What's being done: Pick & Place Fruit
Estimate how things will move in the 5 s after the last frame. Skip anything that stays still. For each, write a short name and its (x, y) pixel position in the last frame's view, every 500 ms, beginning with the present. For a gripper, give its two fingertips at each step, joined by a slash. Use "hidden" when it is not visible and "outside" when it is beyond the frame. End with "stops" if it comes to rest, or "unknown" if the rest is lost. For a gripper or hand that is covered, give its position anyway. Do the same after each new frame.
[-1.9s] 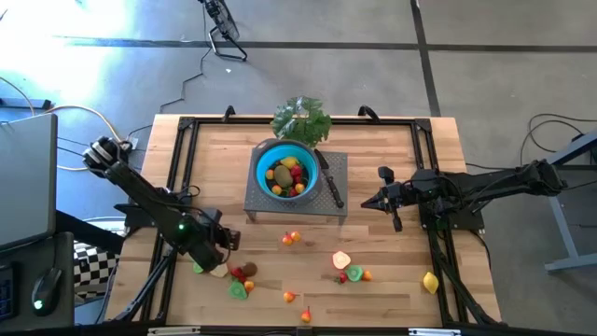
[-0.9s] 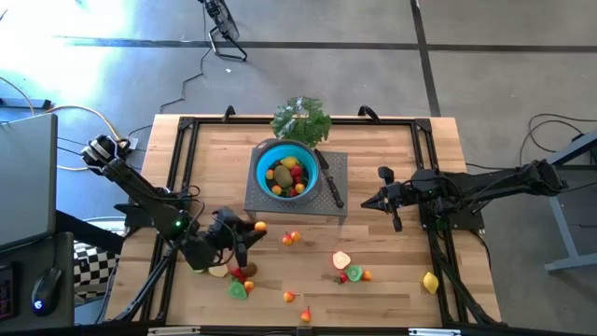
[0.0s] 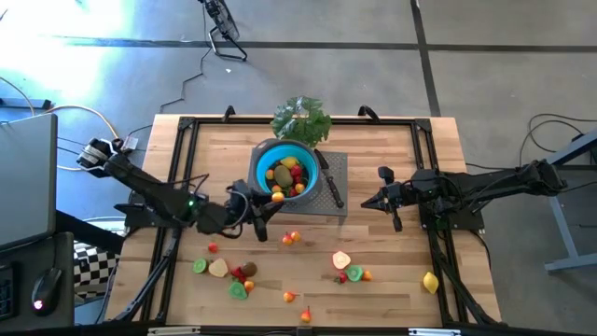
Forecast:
yellow-orange cherry: (277, 197) (278, 175) (279, 158) (282, 154) (286, 157) (290, 160) hidden hidden hidden (291, 164) (288, 165)
robot's left gripper: (281, 195)/(285, 202) (277, 170)/(282, 176) (276, 150)/(282, 155) (287, 155)/(292, 159) (287, 159)/(293, 163) (287, 158)/(294, 164) (287, 150)/(296, 158) (290, 146)/(295, 151) (292, 148)/(293, 149) (290, 159)/(291, 160) (285, 187)/(286, 189)

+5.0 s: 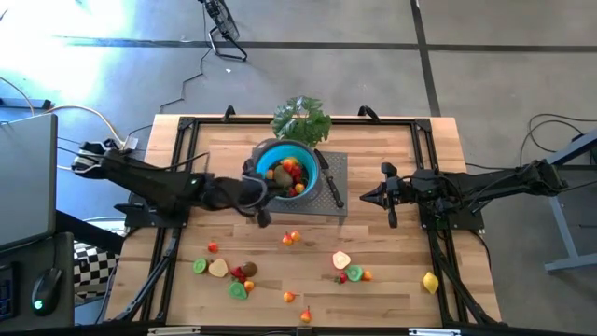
robot's left gripper: (285, 187)/(286, 189) (264, 204)/(264, 206) (251, 206)/(251, 208) (240, 203)/(240, 204) stops
robot's right gripper: (360, 198)/(360, 198) (360, 197)/(360, 197) (359, 196)/(359, 196) (359, 188)/(359, 188) (358, 192)/(358, 192) (358, 210)/(358, 210) (385, 244)/(385, 244) (417, 272)/(417, 271) (428, 277)/(428, 277) (432, 282)/(432, 282) (441, 282)/(441, 282)

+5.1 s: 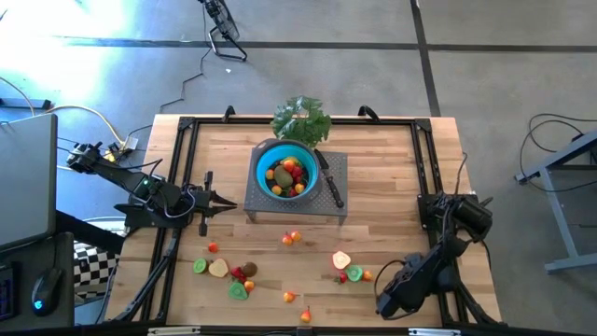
yellow lemon: hidden hidden hidden hidden hidden hidden (402, 220) (406, 210) hidden (408, 199) hidden
robot's right gripper: (439, 284)/(439, 284) (427, 280)/(427, 280) (415, 265)/(415, 265) (414, 238)/(414, 238) (408, 230)/(408, 230) (421, 234)/(421, 234) (418, 225)/(418, 225) (395, 231)/(395, 231) (402, 216)/(402, 216) (399, 206)/(399, 206) (398, 213)/(398, 213)

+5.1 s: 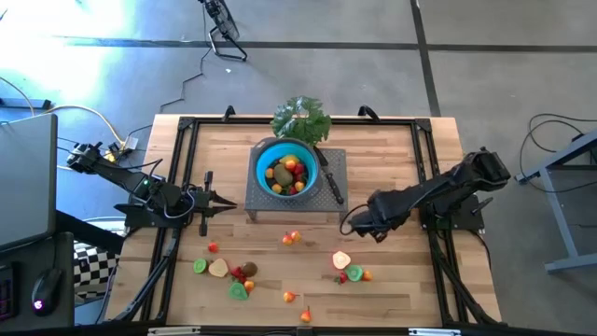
yellow lemon: hidden hidden (404, 199) hidden hidden hidden hidden (404, 199) (406, 202) (407, 211) (408, 224)
robot's right gripper: (398, 216)/(399, 216) (403, 223)/(403, 223) (400, 217)/(400, 217) (401, 198)/(401, 198) (397, 193)/(397, 193) (390, 185)/(390, 185) (394, 186)/(394, 186) (399, 186)/(399, 186) (407, 191)/(407, 190) (408, 197)/(408, 197) (410, 214)/(410, 214)

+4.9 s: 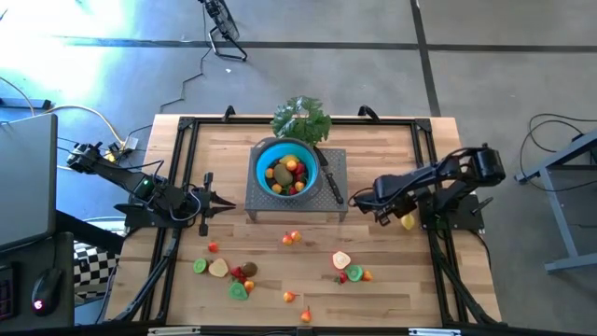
yellow lemon: (408, 220) (409, 238) (403, 255) (398, 263) (396, 270) (396, 273) (396, 274) (396, 274) hidden hidden hidden
robot's right gripper: (409, 210)/(409, 210) (413, 228)/(413, 228) (409, 246)/(409, 246) (405, 257)/(405, 257) (397, 265)/(397, 265) (399, 257)/(399, 257) (394, 242)/(394, 242) (392, 242)/(392, 242) (390, 277)/(390, 277) (397, 283)/(397, 283) (413, 289)/(419, 289)

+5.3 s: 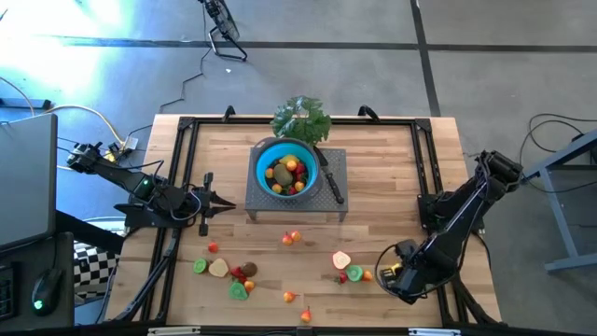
yellow lemon: (396, 274) hidden hidden hidden hidden hidden hidden hidden hidden (343, 236) (310, 217)
robot's right gripper: (406, 284)/(413, 283) (398, 273)/(414, 273) (392, 273)/(410, 273) (387, 274)/(405, 274) (386, 272)/(402, 272) (387, 272)/(400, 272) (387, 272)/(401, 272) (388, 271)/(401, 270) (368, 255)/(379, 254) (334, 240)/(343, 237) (301, 220)/(305, 214)

